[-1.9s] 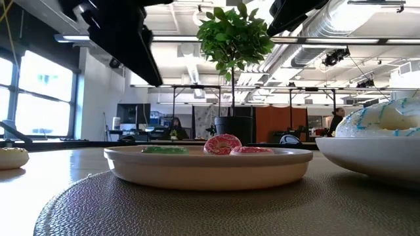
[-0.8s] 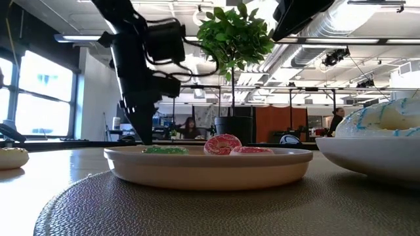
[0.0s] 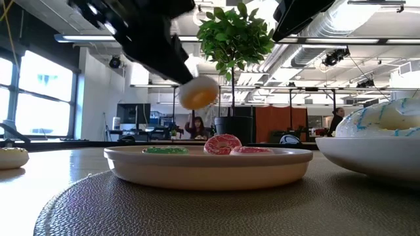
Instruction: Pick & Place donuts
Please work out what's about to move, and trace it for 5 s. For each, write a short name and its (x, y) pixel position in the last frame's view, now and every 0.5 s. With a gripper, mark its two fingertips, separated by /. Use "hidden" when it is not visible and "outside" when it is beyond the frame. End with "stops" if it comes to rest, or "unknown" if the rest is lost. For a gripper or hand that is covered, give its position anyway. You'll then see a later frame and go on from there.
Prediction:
white donut with green sprinkles: (198, 92) (233, 89) (230, 133) (228, 160) stops
yellow donut with colorful sprinkles: (7, 158) (7, 158) (7, 158) (7, 158) (6, 155) (30, 138) (136, 94) (162, 120) (164, 156) stops
robot's left gripper: (191, 83)/(191, 83) (217, 80)/(215, 78) (210, 102)/(201, 96) (106, 64)/(97, 61) outside (11, 145)/(10, 145) (140, 71)/(140, 71) (146, 119)/(138, 114) (157, 87)/(152, 84) (123, 33)/(122, 32) (110, 32)/(109, 31)
robot's right gripper: (282, 33)/(276, 39) (282, 33)/(276, 39) (282, 33)/(276, 39) (282, 33)/(276, 39) (282, 34)/(275, 39) (277, 31)/(271, 36) (275, 29)/(268, 34) (275, 29)/(269, 34) (277, 28)/(271, 33) outside/(306, 3) (357, 4)/(344, 11)

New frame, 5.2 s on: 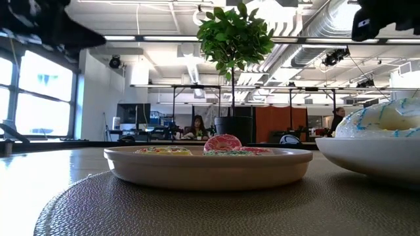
robot's left gripper: (106, 40)/(105, 39) (112, 62)/(111, 61) (111, 71)/(110, 70) stops
robot's right gripper: outside/(358, 1) outside (370, 14)/(355, 23) (364, 27)/(350, 35) (363, 37)/(350, 44) stops

